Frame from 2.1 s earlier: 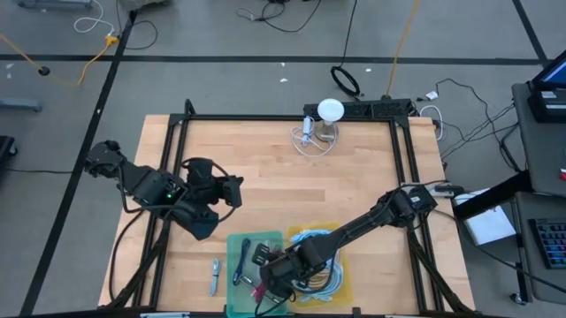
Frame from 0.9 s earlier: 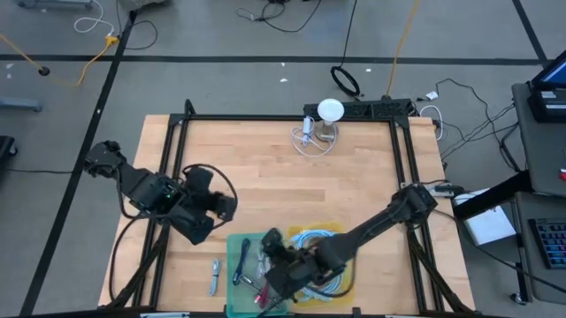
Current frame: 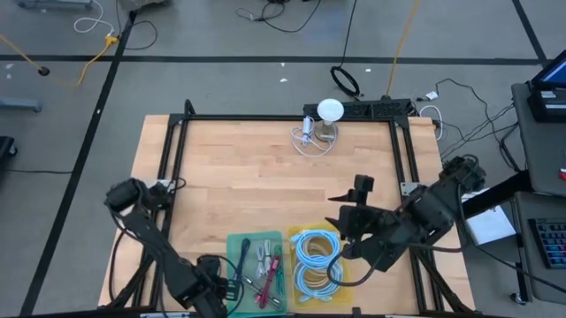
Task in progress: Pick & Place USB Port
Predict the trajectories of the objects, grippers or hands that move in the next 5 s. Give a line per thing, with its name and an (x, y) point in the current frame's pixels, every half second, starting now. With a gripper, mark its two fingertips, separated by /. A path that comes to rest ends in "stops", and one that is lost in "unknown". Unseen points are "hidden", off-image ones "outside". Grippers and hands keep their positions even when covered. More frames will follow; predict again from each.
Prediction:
bundled gray USB cable: hidden hidden hidden (241, 250) (250, 256) (252, 260) stops
robot's left gripper: (212, 286)/(220, 287) (209, 273)/(218, 275) (207, 272)/(208, 272) (240, 250)/(241, 250) (246, 263)/(250, 263) (247, 240)/(251, 240) (228, 211)/(228, 211) (201, 235)/(201, 235) (207, 253)/(207, 253) (218, 244)/(218, 244) (228, 238)/(228, 238)
robot's right gripper: (326, 217)/(330, 200) (325, 226)/(327, 210) (324, 237)/(325, 219) (323, 239)/(325, 221) (322, 240)/(324, 222) (329, 218)/(333, 202) (347, 188)/(347, 187) (370, 209)/(370, 209) (354, 218)/(354, 218) (348, 222)/(348, 222) (348, 222)/(348, 222)

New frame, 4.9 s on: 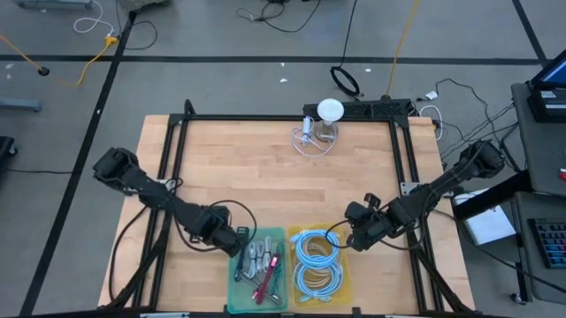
robot's left gripper: (226, 239)/(226, 239) (224, 236)/(224, 236) (217, 229)/(217, 229) (220, 228)/(220, 228) (224, 227)/(224, 227) (224, 227)/(224, 227) (234, 186)/(234, 186) (214, 167)/(214, 167) (216, 175)/(216, 175) (216, 178)/(216, 178) (217, 179)/(217, 180)
robot's right gripper: (348, 222)/(348, 222) (347, 221)/(347, 221) (343, 211)/(343, 211) (332, 203)/(332, 203) (325, 223)/(325, 223) (329, 226)/(329, 226) (327, 198)/(327, 198) (370, 187)/(370, 187) (364, 199)/(364, 199) (356, 195)/(356, 195) (356, 192)/(356, 192)

